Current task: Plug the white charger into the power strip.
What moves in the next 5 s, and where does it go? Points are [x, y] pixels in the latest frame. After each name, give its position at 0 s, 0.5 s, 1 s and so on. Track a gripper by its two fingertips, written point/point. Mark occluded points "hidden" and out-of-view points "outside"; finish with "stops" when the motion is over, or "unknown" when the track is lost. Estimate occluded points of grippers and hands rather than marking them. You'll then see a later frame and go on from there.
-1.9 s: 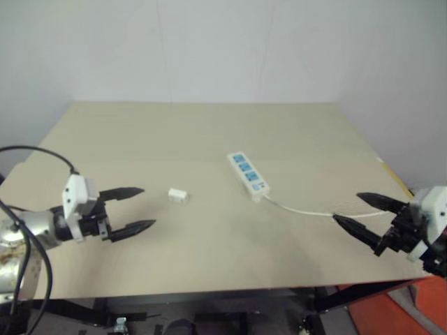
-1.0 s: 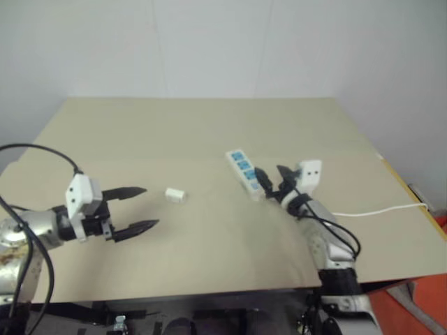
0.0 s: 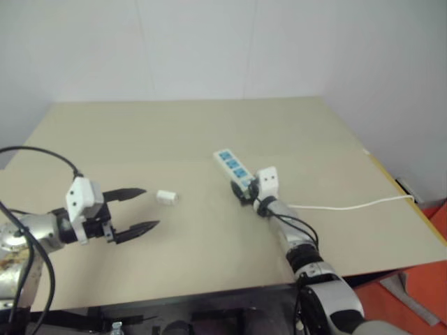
white power strip with blue sockets: [235, 172] [236, 170] [232, 174] [216, 210] [215, 221] [215, 231] [217, 233] [218, 234] [219, 234] [218, 234] [215, 234]
white charger: [167, 198] [167, 197] [170, 195] [172, 195] [173, 195] [173, 195] [175, 195] [177, 195] [178, 195] [196, 196] [218, 198]
left gripper: [147, 191]/[160, 221] [150, 185]/[162, 217] [163, 161]/[169, 195] [168, 151]/[163, 182] [169, 167]/[169, 191] [170, 184]/[176, 199] [173, 189]/[180, 202] [175, 190]/[180, 203] [177, 192]/[180, 203] [197, 190]/[200, 202] [221, 188]/[225, 202]
right gripper: [231, 181]/[251, 175] [232, 180]/[252, 173] [234, 190]/[254, 176] [230, 228]/[239, 201] [230, 237]/[236, 209] [230, 245]/[234, 217] [233, 247]/[235, 219] [234, 248]/[237, 220] [235, 248]/[238, 221] [233, 248]/[237, 220] [231, 247]/[235, 220]

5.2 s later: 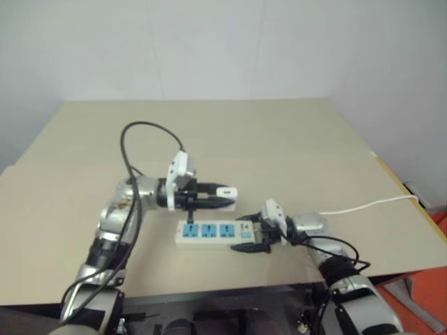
white charger: [226, 198] [228, 211] [228, 218] [227, 221] [228, 225] [228, 228] [226, 230] [225, 231] [226, 231] [228, 231] [233, 228]
left gripper: [231, 188]/[235, 202] [232, 202]/[237, 216] [233, 209]/[236, 223] [231, 212]/[235, 226] [233, 216]/[236, 230] [232, 220]/[236, 234] [228, 222]/[231, 236] [220, 224]/[221, 243] [209, 207]/[209, 233] [196, 180]/[193, 211] [183, 178]/[180, 211]
right gripper: [230, 247]/[234, 220] [230, 247]/[234, 220] [230, 247]/[234, 220] [230, 247]/[234, 220] [230, 248]/[234, 220] [229, 248]/[233, 220] [228, 249]/[232, 221] [227, 250]/[231, 222] [229, 250]/[231, 221] [232, 249]/[232, 221] [265, 242]/[268, 213]

